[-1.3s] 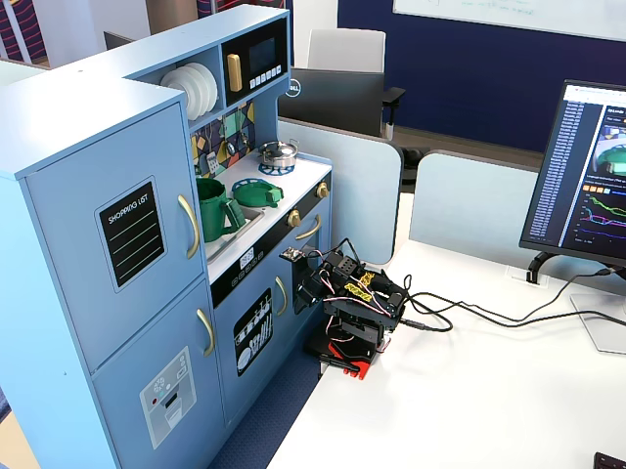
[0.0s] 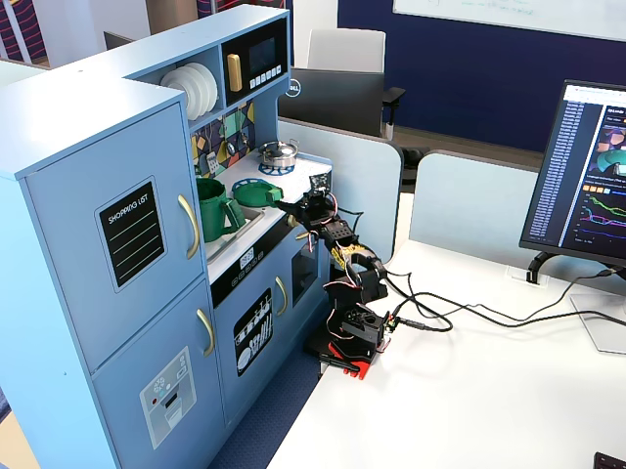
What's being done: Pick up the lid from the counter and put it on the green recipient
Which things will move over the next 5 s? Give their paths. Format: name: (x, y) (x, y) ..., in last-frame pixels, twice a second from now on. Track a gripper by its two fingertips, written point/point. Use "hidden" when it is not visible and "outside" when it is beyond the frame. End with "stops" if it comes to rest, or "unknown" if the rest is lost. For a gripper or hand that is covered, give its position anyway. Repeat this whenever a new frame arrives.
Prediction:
green lid: (257, 193) (257, 193) (257, 193) (245, 173) (227, 166) (208, 177) (205, 184) stops
black robot gripper: (275, 203)/(279, 201) (262, 199)/(280, 193) (263, 197)/(278, 192) (254, 177)/(267, 171) (237, 168)/(249, 163) (218, 177)/(229, 172) (215, 184)/(226, 177) (220, 190)/(233, 179) (242, 204)/(258, 189) (269, 242)/(282, 231) (289, 295)/(294, 290)

